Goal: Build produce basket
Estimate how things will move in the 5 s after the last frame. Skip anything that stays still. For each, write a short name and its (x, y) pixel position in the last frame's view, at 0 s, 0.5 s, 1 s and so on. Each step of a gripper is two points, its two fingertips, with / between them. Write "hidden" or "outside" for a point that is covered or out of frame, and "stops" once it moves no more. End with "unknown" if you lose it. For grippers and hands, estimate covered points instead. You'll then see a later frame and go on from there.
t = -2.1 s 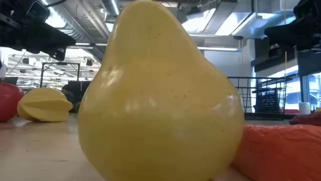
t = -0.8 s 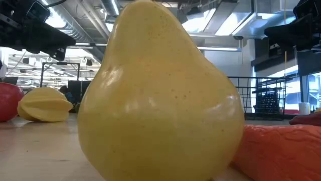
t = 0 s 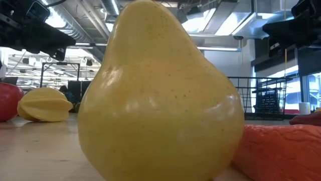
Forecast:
robot's left gripper: (74, 41)/(73, 40) (74, 41)/(73, 40) (76, 39)/(75, 38) (77, 15)/(76, 14) (76, 29)/(76, 27) (76, 28)/(75, 27) (74, 27)/(74, 26) (74, 27)/(74, 26) (74, 27)/(74, 26) (75, 27)/(74, 26) (68, 30)/(67, 29)
robot's right gripper: (263, 29)/(263, 29) (250, 21)/(250, 21) (237, 19)/(237, 19) (229, 11)/(229, 11) (229, 23)/(231, 28) (204, 30)/(210, 39) (202, 29)/(207, 39) (204, 29)/(208, 39) (251, 43)/(258, 48) (217, 27)/(218, 36) outside/(210, 10)

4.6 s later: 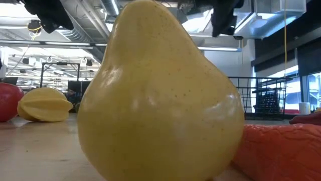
robot's left gripper: (75, 27)/(74, 26) (66, 29)/(65, 28) (56, 24)/(55, 22) stops
robot's right gripper: (216, 23)/(215, 33) outside/(206, 0) outside outside outside outside outside outside outside outside outside

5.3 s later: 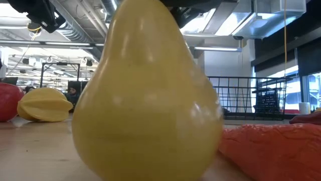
yellow pear: (147, 97) (122, 72) (139, 31) (158, 28) (181, 35) (198, 43) (222, 62) (208, 89) (208, 99) (208, 105) (207, 106)
robot's left gripper: (55, 23)/(53, 21) (51, 21)/(48, 19) (42, 7)/(39, 4) outside outside (127, 11)/(127, 10) (141, 19)/(140, 19) (140, 22)/(140, 21) (139, 25)/(139, 24) stops
robot's right gripper: outside outside outside (159, 4)/(159, 4) (183, 15)/(183, 15) (198, 22)/(198, 22) (217, 51)/(217, 51) (206, 76)/(206, 76) (207, 85)/(207, 85) (206, 90)/(206, 90) (205, 90)/(206, 90)

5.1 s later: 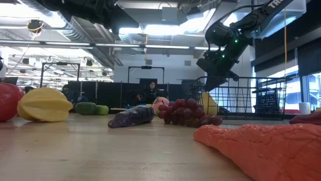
robot's left gripper: (139, 24)/(139, 24) (139, 25)/(139, 24) (139, 26)/(138, 26) (131, 22)/(131, 21) (98, 32)/(99, 31) (48, 31)/(49, 30) (41, 26)/(41, 25) (17, 35)/(22, 31) (0, 65)/(5, 63) outside/(2, 76) (4, 79)/(8, 78)
robot's right gripper: (204, 90)/(206, 90) (204, 90)/(208, 91) (204, 74)/(208, 75) (197, 30)/(198, 32) (192, 5)/(193, 8) outside stops

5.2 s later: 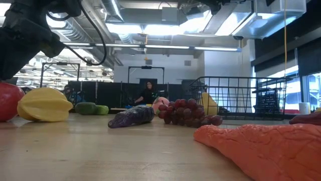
robot's left gripper: (3, 79)/(8, 78) (1, 78)/(6, 77) outside/(3, 82) outside/(2, 82) outside/(0, 82) (1, 84)/(4, 82) outside/(2, 76) outside (0, 81)/outside outside outside

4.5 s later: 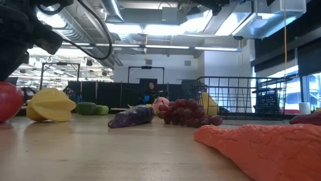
red pomegranate: (2, 102) (2, 102) (4, 99) (20, 78) (61, 49) (116, 42) (167, 40) (195, 50) (210, 68) (212, 79) (212, 88)
robot's left gripper: outside outside outside (17, 59)/(17, 59) (59, 32)/(59, 32) (114, 32)/(114, 32) (169, 22)/(169, 22) (198, 39)/(198, 39) (205, 57)/(205, 57) (208, 66)/(208, 66) (209, 77)/(209, 77)
robot's right gripper: outside outside outside outside outside outside outside/(213, 1) (217, 1)/(218, 2) (218, 3)/(219, 4) stops

